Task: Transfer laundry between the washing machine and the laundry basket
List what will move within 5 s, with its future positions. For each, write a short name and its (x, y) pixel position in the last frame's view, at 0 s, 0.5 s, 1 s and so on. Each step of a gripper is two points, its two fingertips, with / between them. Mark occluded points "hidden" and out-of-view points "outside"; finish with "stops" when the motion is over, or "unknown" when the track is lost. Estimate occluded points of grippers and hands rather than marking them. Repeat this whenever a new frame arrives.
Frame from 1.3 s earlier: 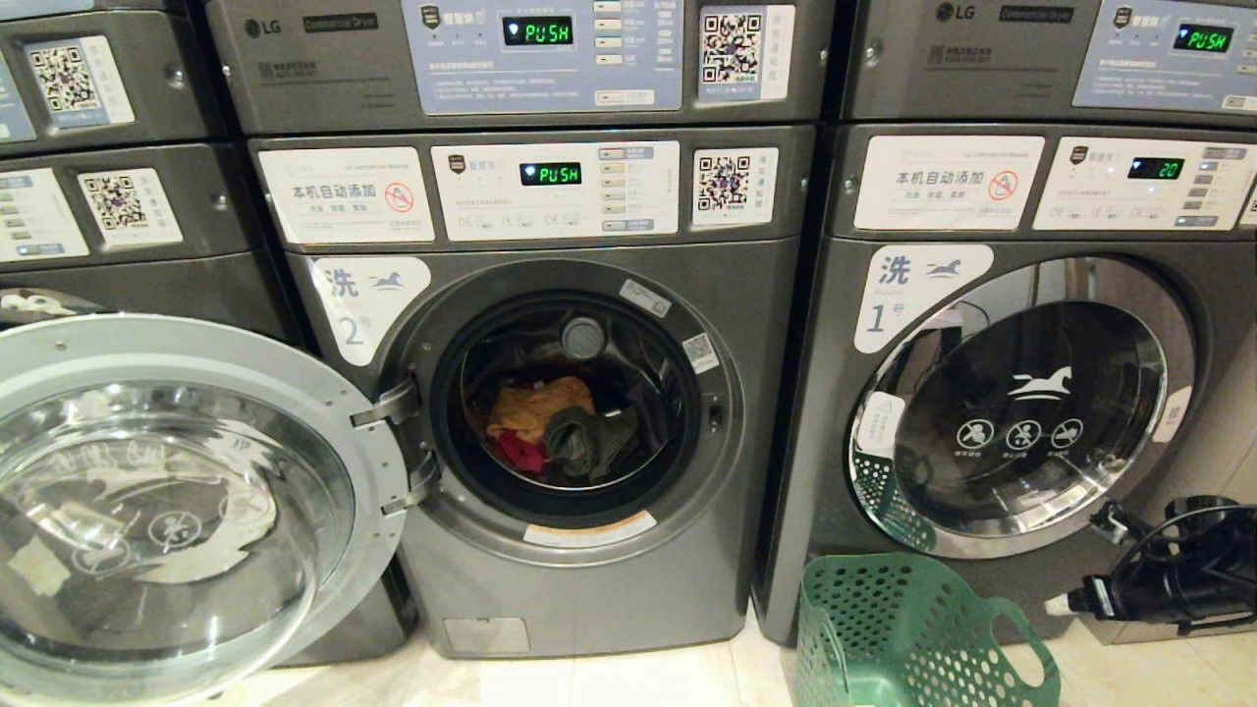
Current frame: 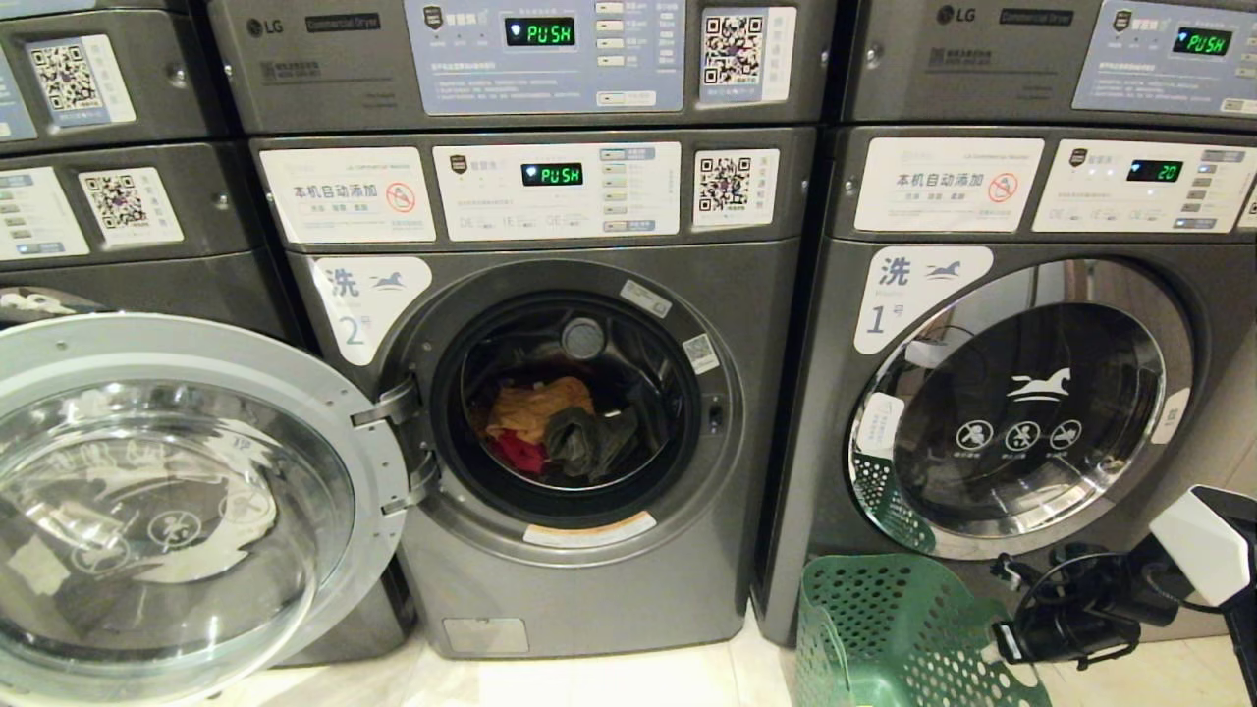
green perforated laundry basket: (915, 644) (900, 643) (884, 643) (872, 642) stops
black robot gripper: (982, 658)/(984, 650) (969, 657)/(971, 649) (957, 655)/(959, 647) (945, 654)/(947, 646) (939, 656)/(941, 648) (932, 658)/(934, 650) (989, 635)/(991, 627) (1079, 598)/(1081, 589) outside outside outside

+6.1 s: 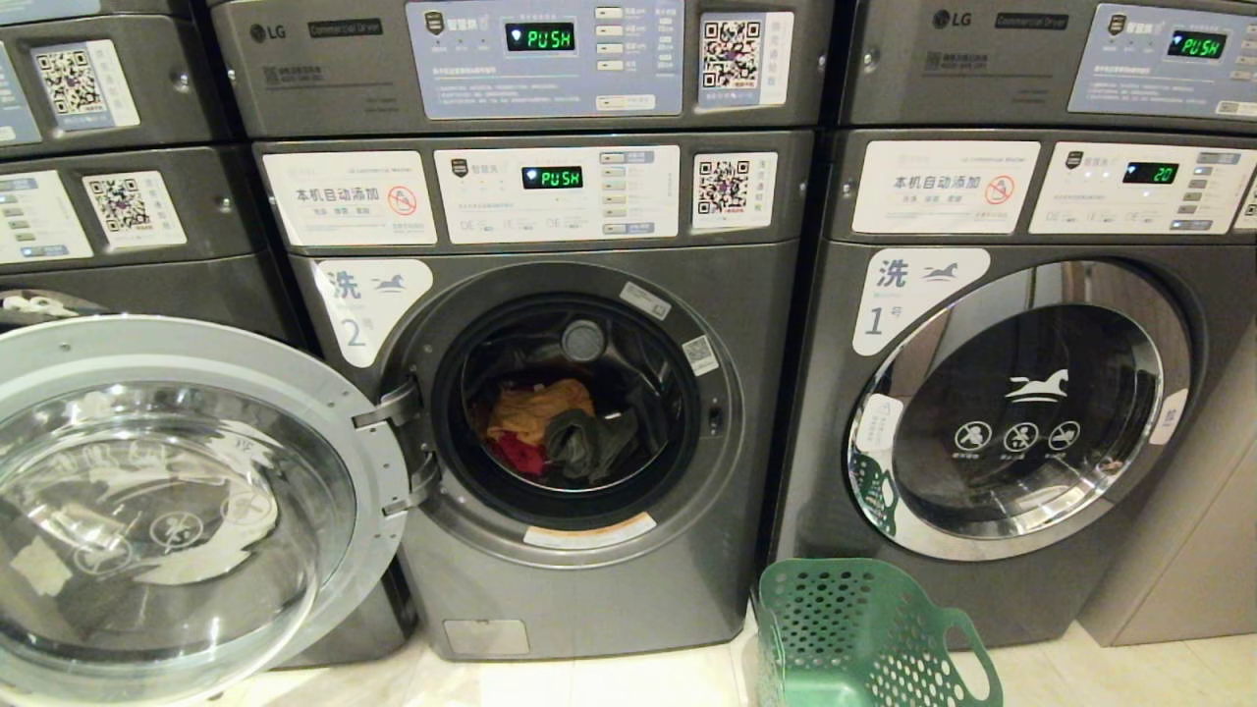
green perforated laundry basket: (872, 644) (885, 644) (923, 644) (954, 644) (963, 645) (1007, 658) (1080, 679) hidden hidden hidden hidden
faded grey denim garment: (589, 442) (596, 443) (619, 444) (640, 445) (647, 446) (692, 448) (818, 462) (920, 484) (932, 495) (950, 522) (958, 534)

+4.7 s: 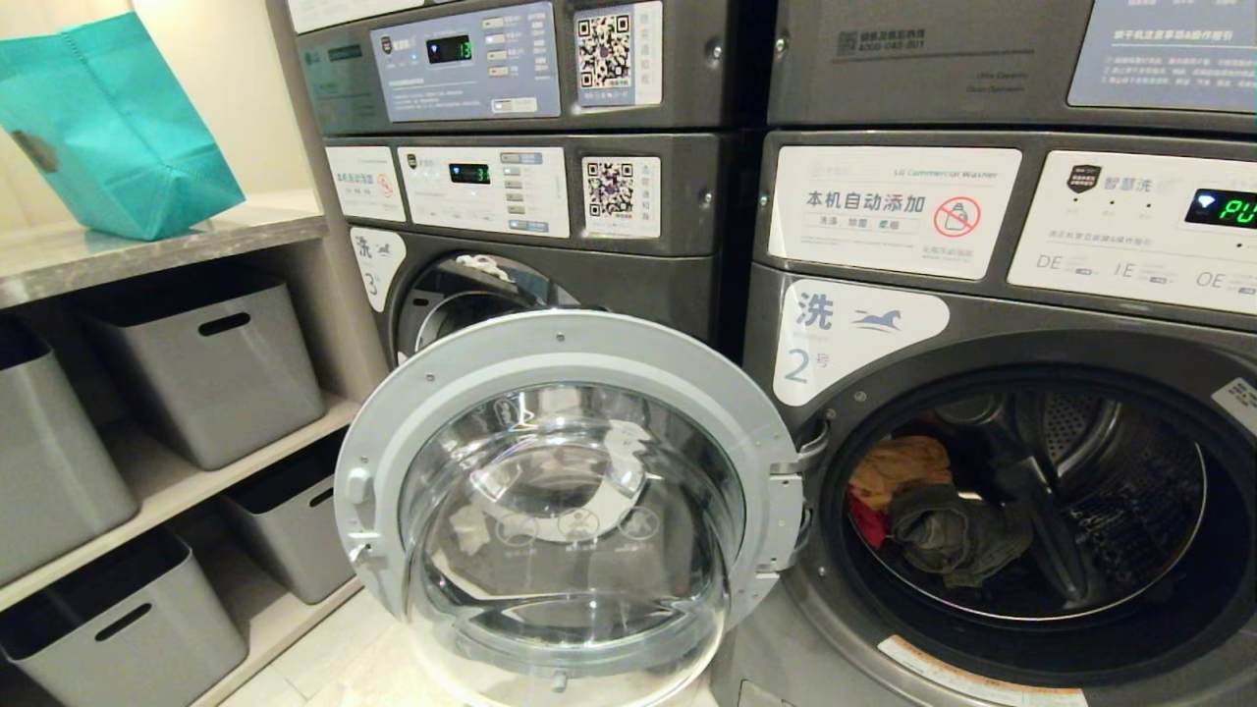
black robot gripper: outside outside outside (1145, 568)/(1153, 556) (1061, 597)/(1068, 587) (996, 568)/(1002, 560) (964, 553)/(972, 545) (937, 539)/(947, 531) (932, 531)/(954, 516) (927, 533)/(960, 513) (925, 537)/(966, 513)

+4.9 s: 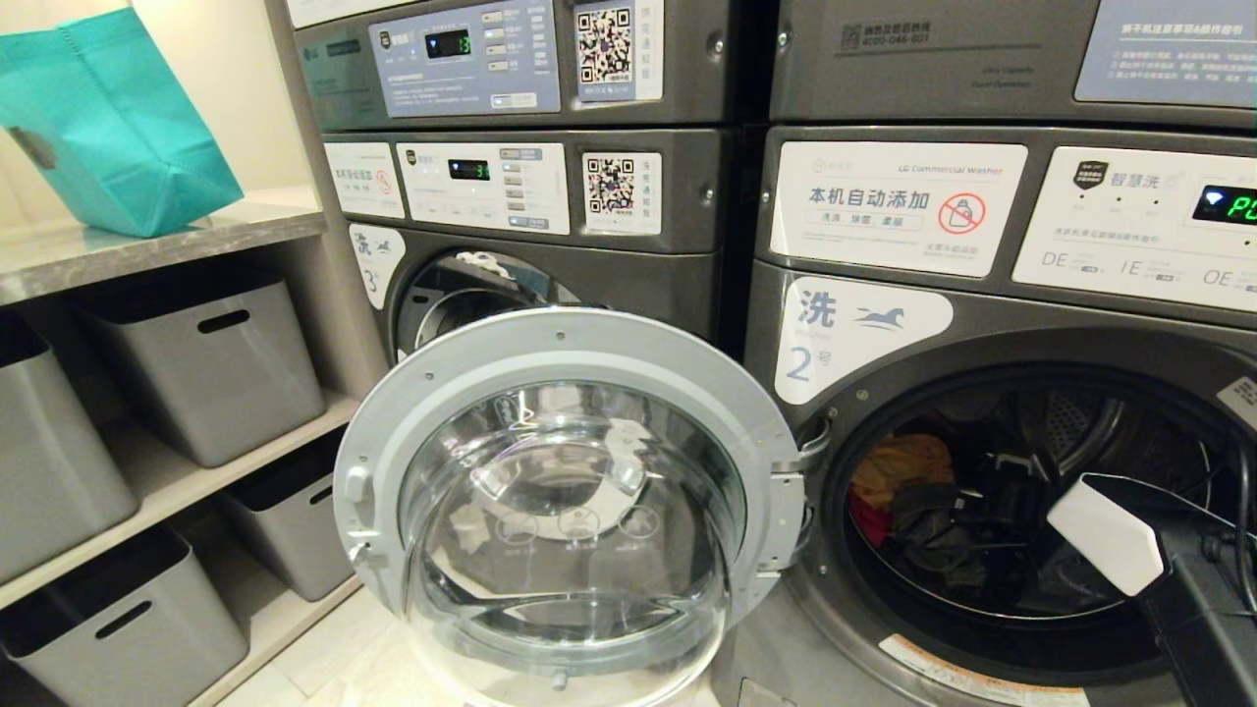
black robot gripper: (923, 534)/(964, 511) (937, 550)/(976, 525) (943, 548)/(980, 526) (939, 542)/(975, 523) (935, 538)/(970, 520) (931, 535)/(963, 518) (925, 524)/(955, 511) (915, 522)/(937, 512) (914, 531)/(925, 523) stops

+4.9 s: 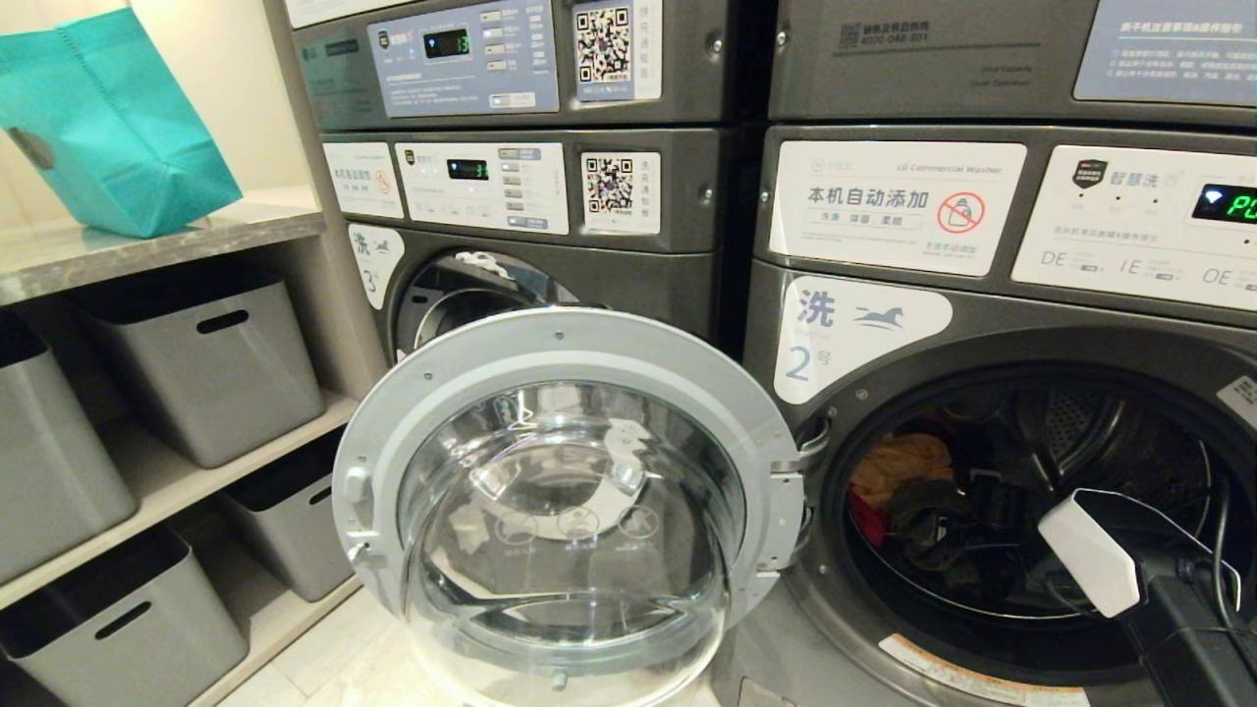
faded grey denim garment: (958, 534) (965, 546) (972, 557) (981, 574) (993, 594) (1004, 607) (1027, 580) (1055, 516) (1079, 534) (1101, 573) (1124, 613)
black robot gripper: (919, 538)/(927, 530) (932, 557)/(940, 549) (945, 576)/(953, 568) (976, 588)/(984, 580) (1018, 597)/(1026, 589) (1052, 577)/(1060, 570) (1087, 509)/(1095, 500) (1154, 449)/(1162, 440) outside outside outside

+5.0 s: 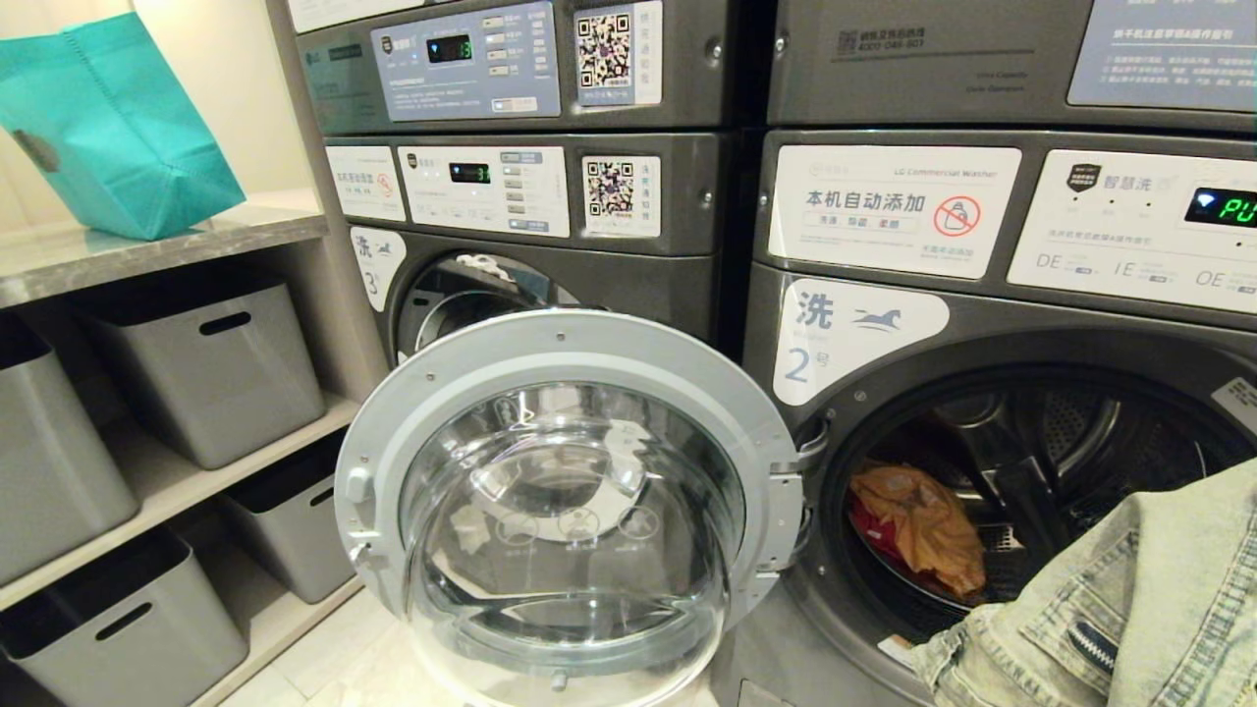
green perforated laundry basket: hidden hidden hidden (976, 666) (950, 655) (939, 650) stops
faded grey denim garment: (1124, 613) (1118, 611) (1100, 609) (1103, 607) (1137, 617) (1082, 618) (1029, 618) (997, 620) (963, 655) (931, 703) (931, 703)
black robot gripper: outside outside outside outside outside (1171, 515)/(1175, 505) (1133, 513)/(1136, 503) (1076, 510)/(1078, 501) (1060, 509)/(1068, 493) (1069, 510)/(1085, 483) (1131, 541)/(1149, 523)

